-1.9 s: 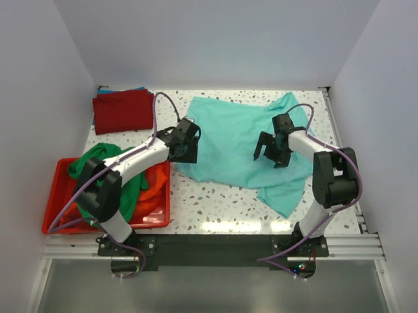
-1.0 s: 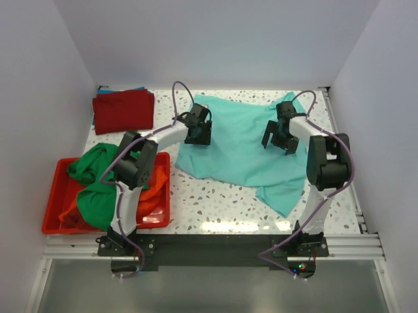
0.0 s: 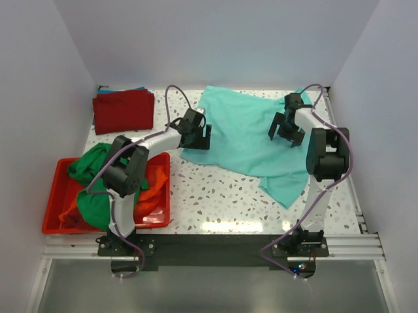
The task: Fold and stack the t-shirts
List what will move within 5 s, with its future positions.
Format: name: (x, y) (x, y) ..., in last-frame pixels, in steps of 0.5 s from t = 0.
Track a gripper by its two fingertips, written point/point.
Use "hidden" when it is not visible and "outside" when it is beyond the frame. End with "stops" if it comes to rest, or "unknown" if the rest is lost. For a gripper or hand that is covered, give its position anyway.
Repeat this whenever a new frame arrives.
robot's left gripper: (192, 146)/(208, 146) (180, 152)/(197, 151) (179, 155)/(191, 155) (182, 156)/(186, 155) (185, 149)/(185, 149) (188, 139)/(188, 139) (183, 138)/(183, 138) (183, 138)/(183, 138) (183, 138)/(183, 138) (181, 128)/(181, 128) (173, 137)/(185, 133)
robot's right gripper: (273, 139)/(291, 146) (272, 137)/(291, 144) (275, 129)/(295, 137) (276, 144)/(296, 152) (280, 166)/(300, 175) (279, 190)/(295, 200) (272, 202)/(288, 211) (274, 206)/(286, 213) (280, 202)/(280, 202) (288, 205)/(288, 205) (290, 209)/(290, 209)

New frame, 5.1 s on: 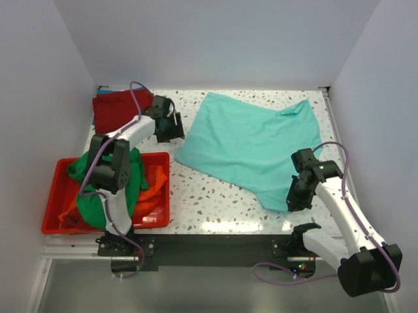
robot's left gripper: (171, 141)/(184, 137) (178, 151)/(190, 149) (185, 149)/(192, 148) (197, 138)/(198, 138) (181, 137)/(196, 133) (174, 140)/(183, 137) (177, 144)/(184, 142) (180, 147)/(186, 146) (184, 147)/(184, 147) (177, 148)/(177, 148) (171, 155)/(171, 155)
robot's right gripper: (290, 210)/(290, 210) (289, 212)/(289, 212) (286, 208)/(286, 208) (288, 201)/(288, 201) (286, 195)/(286, 195) (285, 194)/(285, 194) (285, 194)/(285, 194) (285, 194)/(285, 194) (286, 195)/(286, 195) (291, 197)/(291, 197) (291, 197)/(291, 197)

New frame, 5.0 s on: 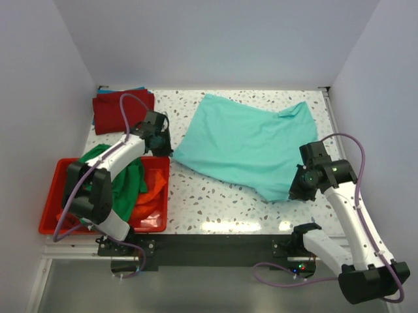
turquoise t-shirt: (252, 147) (252, 147) (253, 144) (255, 141) stops
robot's left gripper: (171, 155)/(171, 155) (173, 154)/(173, 154) (185, 141)/(185, 141) (189, 131)/(189, 131) (187, 122)/(187, 122) (192, 119)/(192, 119) (182, 115)/(196, 109) (195, 137)/(212, 134) (189, 143)/(207, 141) (185, 142)/(203, 138) (186, 133)/(204, 130)
robot's right gripper: (291, 197)/(291, 197) (290, 198)/(290, 198) (293, 181)/(293, 181) (297, 160)/(297, 160) (303, 154)/(303, 154) (303, 152)/(303, 152) (297, 144)/(307, 147) (281, 157)/(291, 162) (271, 161)/(280, 165) (271, 150)/(280, 154) (273, 131)/(282, 136)

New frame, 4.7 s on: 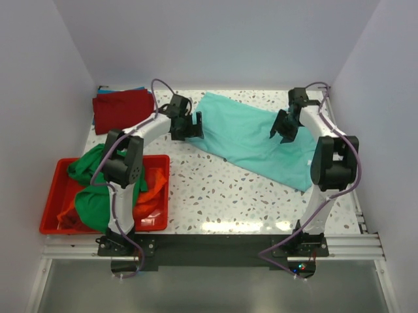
turquoise t-shirt: (255, 139) (255, 139) (255, 139) (255, 139) (255, 139) (255, 139) (254, 146) (252, 160) (250, 167) stops
robot's left gripper: (185, 139)/(203, 136) (188, 132)/(206, 128) (192, 134)/(209, 130) (188, 133)/(205, 129) (191, 124)/(209, 122) (201, 129)/(218, 128) (195, 142)/(213, 140) (192, 161)/(210, 160) (188, 177)/(207, 175) (191, 170)/(211, 169) (191, 174)/(211, 173)
robot's right gripper: (271, 137)/(280, 142) (274, 150)/(284, 155) (278, 173)/(288, 177) (282, 178)/(293, 182) (281, 160)/(294, 164) (267, 166)/(280, 171) (268, 174)/(280, 178) (271, 191)/(284, 196) (277, 195)/(291, 200) (272, 182)/(286, 188) (272, 193)/(288, 199)

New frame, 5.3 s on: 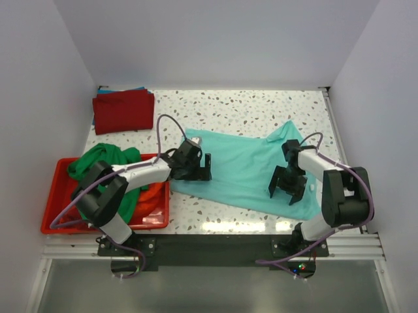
robot's left gripper: (191, 178)/(211, 178) (191, 189)/(211, 189) (194, 158)/(215, 157) (179, 142)/(200, 140) (176, 145)/(196, 142) (173, 145)/(194, 141) (170, 146)/(190, 143) (174, 135)/(185, 134) (177, 139)/(185, 138) (181, 142)/(183, 142) (183, 142)/(183, 142)
robot's right gripper: (272, 197)/(289, 204) (277, 197)/(295, 204) (275, 152)/(292, 159) (268, 127)/(281, 134) (271, 123)/(284, 129) (273, 127)/(279, 129) (276, 129)/(276, 129) (277, 129)/(277, 129) (277, 130)/(277, 130) (278, 131)/(278, 131) (284, 124)/(284, 124)

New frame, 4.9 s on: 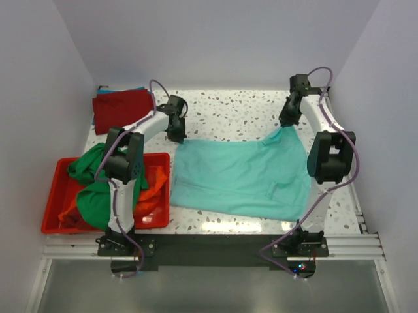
turquoise t-shirt: (247, 176) (248, 170) (249, 165) (248, 170) (246, 175) (245, 178) stops
robot's left gripper: (183, 142)/(183, 142) (190, 126)/(190, 126) (191, 119)/(191, 119) (185, 129)/(185, 129) (182, 138)/(182, 138) (176, 148)/(179, 147) (172, 142)/(183, 139) (187, 149)/(200, 147) (180, 152)/(194, 149) (182, 151)/(198, 147) (182, 152)/(198, 148)
robot's right gripper: (283, 125)/(283, 125) (295, 122)/(295, 122) (296, 128)/(296, 128) (299, 150)/(299, 150) (298, 176)/(298, 176) (294, 188)/(294, 188) (288, 183)/(299, 189) (282, 179)/(294, 186) (301, 172)/(313, 181) (305, 162)/(317, 172) (309, 164)/(320, 173)

